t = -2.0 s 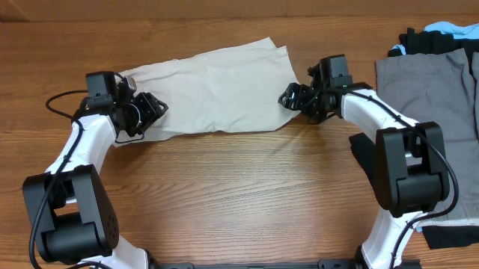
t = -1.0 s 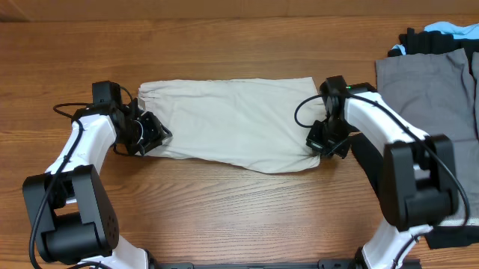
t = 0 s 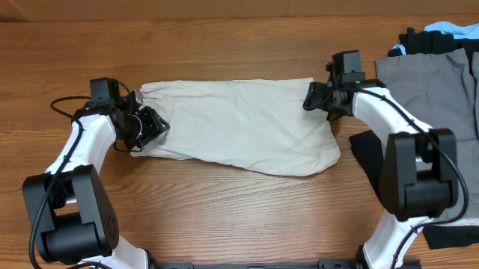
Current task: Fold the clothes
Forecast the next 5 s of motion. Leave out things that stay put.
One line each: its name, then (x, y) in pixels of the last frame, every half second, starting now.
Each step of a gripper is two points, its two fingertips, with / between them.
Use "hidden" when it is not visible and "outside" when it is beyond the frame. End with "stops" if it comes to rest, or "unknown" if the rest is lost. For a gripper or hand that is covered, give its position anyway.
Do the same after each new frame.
beige shorts: (241, 123) (242, 120) (243, 116) (243, 117) (241, 117) (237, 118) (227, 121) (217, 124) (211, 127) (210, 132) (212, 131)
robot's left gripper: (158, 133)/(168, 126) (157, 133)/(168, 126) (157, 133)/(168, 126) (157, 133)/(167, 126) (149, 123)/(165, 112) (130, 119)/(159, 105) (149, 123)/(163, 116) (141, 125)/(142, 124) (140, 103)/(141, 102) (151, 97)/(152, 96) (146, 90)/(147, 89)
robot's right gripper: (308, 98)/(330, 103) (317, 92)/(317, 92) (317, 53)/(320, 53) (301, 78)/(318, 81) (318, 56)/(353, 64) (317, 94)/(351, 103) (317, 95)/(351, 103) (302, 100)/(303, 100) (224, 149)/(224, 149) (198, 163)/(200, 162) (259, 128)/(265, 128)

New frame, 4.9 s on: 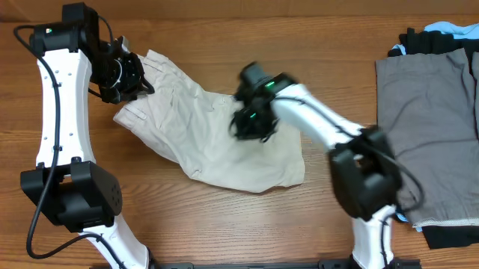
beige shorts: (211, 132) (214, 126) (222, 124) (233, 128) (237, 127) (237, 127) (234, 139) (231, 146) (227, 153) (234, 154) (242, 154)
robot's left gripper: (150, 92)/(152, 91) (138, 81)/(140, 80) (214, 85)/(216, 84) (232, 99)/(254, 97) (199, 63)/(220, 58) (205, 73)/(222, 71) (184, 128)/(201, 129) (186, 96)/(212, 95) (193, 121)/(211, 120) (196, 137)/(213, 135) (201, 97)/(231, 96)
robot's right gripper: (236, 140)/(242, 140) (274, 152)/(280, 151) (271, 152)/(278, 152) (267, 152)/(279, 152) (307, 100)/(332, 105) (254, 142)/(276, 144) (265, 160)/(288, 164) (291, 126)/(316, 136) (238, 186)/(263, 187) (285, 145)/(311, 153) (293, 130)/(320, 135)

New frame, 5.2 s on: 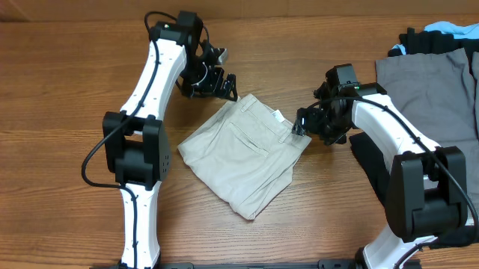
beige shorts: (245, 155) (245, 155) (248, 155) (110, 97) (73, 113) (73, 118) (72, 118) (68, 115) (61, 108) (58, 109) (56, 109)
robot's left gripper: (209, 97)/(237, 98) (223, 118)/(244, 119) (235, 122)/(235, 122) (57, 87)/(58, 86) (30, 126)/(35, 108) (2, 100)/(12, 82) (121, 110)/(129, 107) (120, 128)/(128, 125) (101, 99)/(118, 91) (90, 80)/(121, 66) (134, 110)/(172, 104)
robot's right gripper: (294, 132)/(321, 138) (294, 134)/(322, 140) (296, 138)/(325, 144) (299, 140)/(329, 145) (299, 140)/(329, 146) (299, 140)/(329, 146) (299, 141)/(330, 147) (299, 142)/(330, 148) (300, 144)/(331, 151) (297, 134)/(328, 140) (314, 92)/(347, 100)

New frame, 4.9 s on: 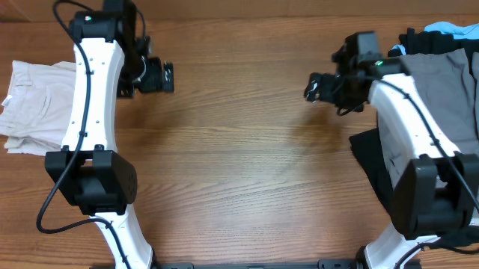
robot's left gripper: (134, 97)/(172, 91) (111, 109)/(155, 102) (94, 159)/(142, 150) (104, 181)/(150, 173) (104, 182)/(150, 173) (104, 182)/(149, 173) (104, 182)/(149, 174) (104, 182)/(149, 174) (116, 171)/(156, 163) (121, 158)/(161, 155) (131, 159)/(170, 159)
robot's right gripper: (307, 94)/(339, 101) (338, 89)/(376, 95) (363, 145)/(406, 152) (359, 162)/(402, 168) (363, 158)/(406, 164) (350, 147)/(390, 145) (344, 151)/(383, 150) stops

